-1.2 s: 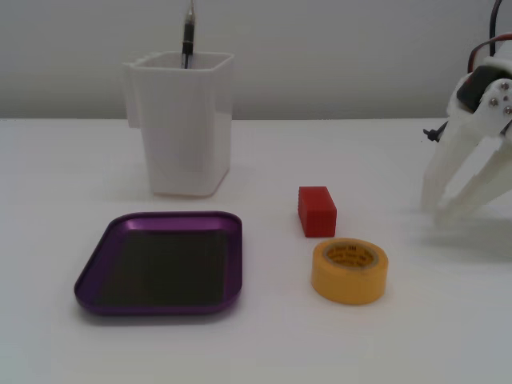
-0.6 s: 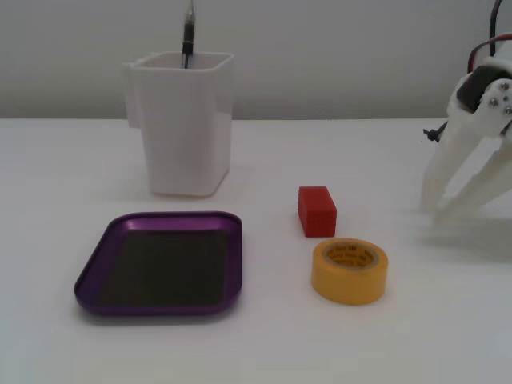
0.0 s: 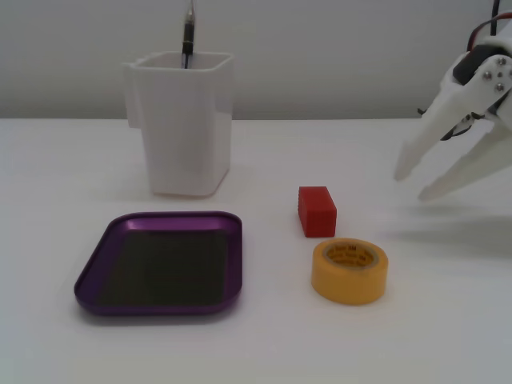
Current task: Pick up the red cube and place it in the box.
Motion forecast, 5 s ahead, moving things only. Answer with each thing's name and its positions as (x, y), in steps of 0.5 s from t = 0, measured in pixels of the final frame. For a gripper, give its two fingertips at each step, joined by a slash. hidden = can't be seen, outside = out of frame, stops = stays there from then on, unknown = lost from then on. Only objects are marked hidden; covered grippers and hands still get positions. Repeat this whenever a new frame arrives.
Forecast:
red cube: (317, 211) (317, 211) (317, 211) (319, 211) (325, 169) (306, 124) (250, 171) (194, 217) (184, 226) (186, 234) (186, 234)
gripper: (417, 186)/(407, 178) (399, 142)/(379, 131) (341, 180)/(304, 178) (338, 216)/(302, 217) (342, 218)/(332, 218) (341, 61)/(330, 54) (235, 178)/(222, 175) (193, 232)/(182, 230) (201, 236)/(185, 233) (171, 75)/(143, 62) outside

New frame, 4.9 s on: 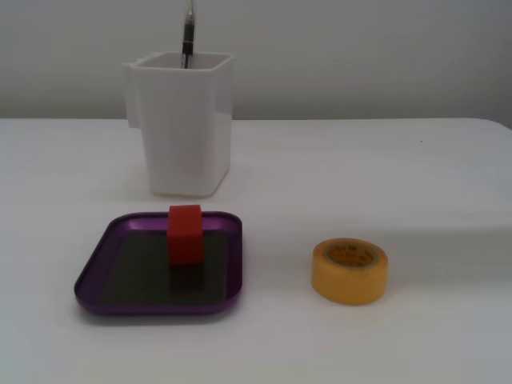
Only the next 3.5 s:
gripper: outside (391, 28)/(366, 17) (428, 166)/(406, 158) (425, 215)/(407, 203) (433, 235)/(415, 224) (436, 235)/(436, 235) stops

